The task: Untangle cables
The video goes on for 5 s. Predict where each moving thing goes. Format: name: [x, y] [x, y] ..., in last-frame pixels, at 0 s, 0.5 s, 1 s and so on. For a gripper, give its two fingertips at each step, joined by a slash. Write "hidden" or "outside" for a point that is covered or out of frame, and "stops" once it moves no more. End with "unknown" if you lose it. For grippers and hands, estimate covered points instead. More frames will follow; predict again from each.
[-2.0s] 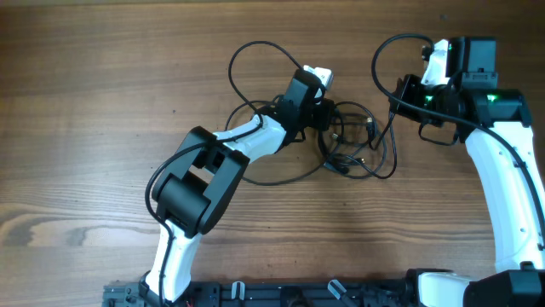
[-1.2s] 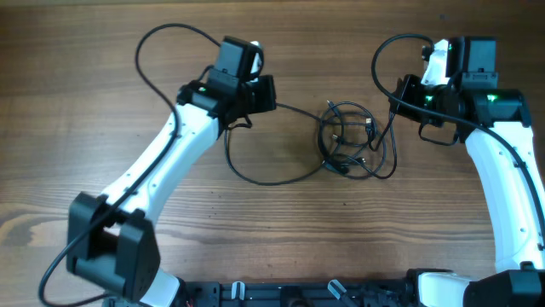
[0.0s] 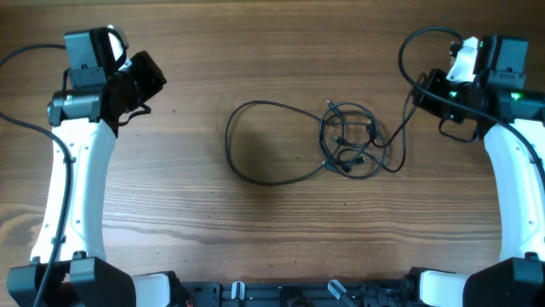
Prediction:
long black cable: [300, 141] [300, 141] [303, 130] stops
black USB cable: [377, 136] [364, 119] [375, 61] [375, 64] [502, 61] [519, 55] [511, 54] [504, 53] [496, 52] stops
black cable with gold plug: [347, 133] [346, 132] [340, 107] [342, 101] stops
robot's left gripper: [162, 74]/[162, 74] [231, 88]/[245, 83] [231, 80]/[250, 73] [231, 82]/[251, 74] [230, 83]/[251, 75] [230, 83]/[250, 75] [228, 82]/[249, 74] [228, 82]/[248, 74] [220, 82]/[241, 73] [215, 85]/[236, 75] [214, 85]/[236, 75]
robot's right gripper: [412, 91]/[413, 91] [382, 74]/[382, 74] [406, 14]/[406, 14] [408, 15]/[408, 16] outside outside [474, 13]/[504, 38] [455, 20]/[484, 47] [355, 73]/[383, 83] [354, 104]/[371, 112] [355, 109]/[373, 118]

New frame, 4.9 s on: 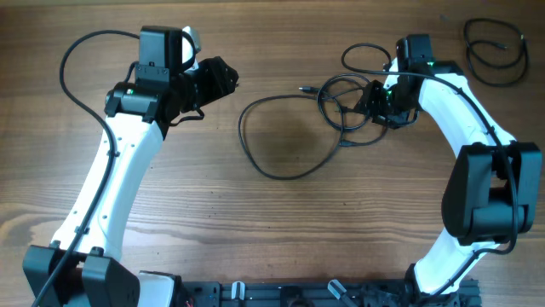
robot's left gripper: [215, 85]/[236, 75] [214, 85]/[236, 75] [214, 86]/[236, 75] [214, 86]/[236, 75] [216, 89]/[238, 78] [216, 89]/[238, 78] [216, 89]/[238, 79] [241, 106]/[261, 99] [242, 113]/[263, 105] [251, 117]/[272, 110] [289, 126]/[307, 126]

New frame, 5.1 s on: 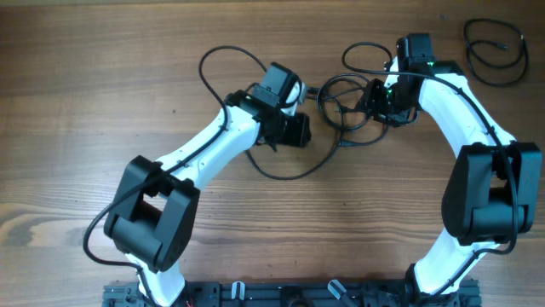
long black cable: [307, 128] [307, 128] [307, 128] [307, 128] [291, 102] [281, 86] [264, 72] [268, 66] [264, 63] [264, 67] [266, 72]
black cable with gold plug: [342, 101] [342, 101] [342, 101] [341, 101] [310, 92] [299, 89] [268, 83] [282, 91] [275, 93] [276, 97] [281, 101]
robot's left gripper: [293, 134]/[309, 136] [238, 131]/[260, 125] [232, 136]/[249, 130] [241, 135]/[241, 134] [237, 73]/[237, 73] [248, 46]/[249, 46] [248, 4]/[248, 4] outside outside outside outside
robot's right gripper: [357, 107]/[374, 116] [357, 107]/[374, 116] [357, 108]/[374, 116] [357, 108]/[374, 117] [356, 103]/[373, 111] [338, 94]/[351, 102] [318, 83]/[332, 91] [304, 78]/[317, 82] [286, 85]/[298, 83] [277, 79]/[290, 81] [286, 83]/[287, 83]

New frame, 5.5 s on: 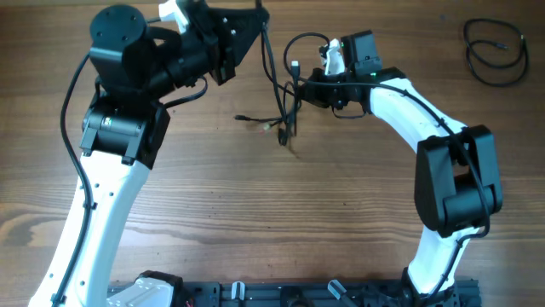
long black cable: [268, 77] [271, 100] [256, 123] [254, 127] [251, 131] [252, 129] [253, 129] stops
black cable with gold plug: [285, 106] [292, 121] [290, 115] [290, 114] [290, 113] [287, 114] [290, 116] stops
robot's left gripper: [264, 18]/[264, 18] [240, 55]/[240, 55] [210, 93]/[210, 93] [192, 115]/[193, 114] [197, 123]/[197, 122] [200, 117]/[200, 117] [200, 117]/[200, 117] [200, 117]/[200, 117] [201, 119]/[201, 118] [201, 119]/[201, 118] [200, 101]/[200, 101]
robot's right gripper: [298, 95]/[298, 95] [307, 106]/[307, 106] [311, 115]/[311, 115] [303, 112]/[312, 115] [322, 97]/[334, 104] [298, 106]/[315, 112] [327, 98]/[345, 107] [303, 99]/[324, 105] [303, 100]/[325, 107] [299, 102]/[321, 109] [297, 102]/[319, 110]

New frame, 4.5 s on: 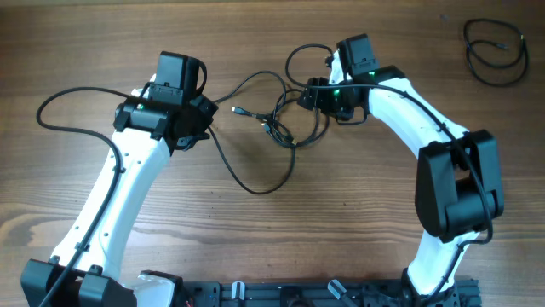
long black cable: [253, 129] [252, 125] [236, 107] [224, 103] [213, 99] [215, 111] [215, 114] [225, 106] [211, 109] [193, 111] [157, 115]
black cable with gold plug: [293, 118] [293, 118] [289, 121] [267, 124] [244, 126] [248, 125] [286, 106] [365, 76] [392, 80] [414, 83] [465, 96]
robot's left gripper: [201, 119]/[201, 118] [200, 101]/[200, 101] [193, 72]/[193, 71] [181, 56]/[181, 56] [182, 54]/[182, 54] [191, 67]/[191, 67] [160, 82]/[160, 82] [106, 94]/[106, 94] [90, 88]/[90, 87] [59, 81]/[59, 80] [47, 87]/[47, 87]
robot's right gripper: [299, 102]/[321, 109] [297, 102]/[319, 110] [296, 102]/[318, 110] [282, 108]/[303, 115] [265, 113]/[280, 115] [270, 115]/[274, 115] [319, 116]/[320, 116] [428, 61]/[429, 62] [463, 64]/[463, 65] [509, 79]/[509, 80] outside

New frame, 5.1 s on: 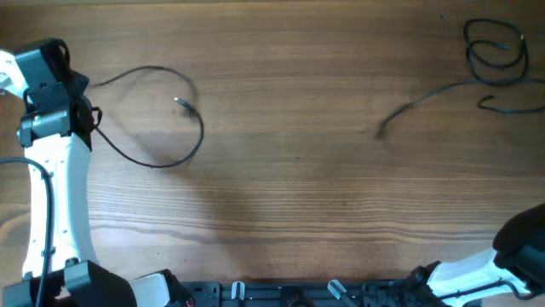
long black cable: [149, 116] [153, 117] [207, 97] [261, 76] [294, 87] [284, 103] stops
black cable with gold plug: [477, 99] [501, 128] [506, 139] [512, 149] [514, 153] stops
robot's left gripper: [50, 88]/[50, 87] [95, 76]/[95, 76] [204, 43]/[204, 43] [261, 17]/[261, 17] [275, 92]/[285, 87] [233, 119]/[271, 102] [179, 105]/[210, 77] stops
robot's right gripper: outside outside outside outside [453, 50]/[482, 75] [381, 42]/[414, 59] [320, 74]/[349, 72] [308, 78]/[328, 54] [308, 87]/[324, 60] [309, 88]/[323, 60] [305, 113]/[315, 86]

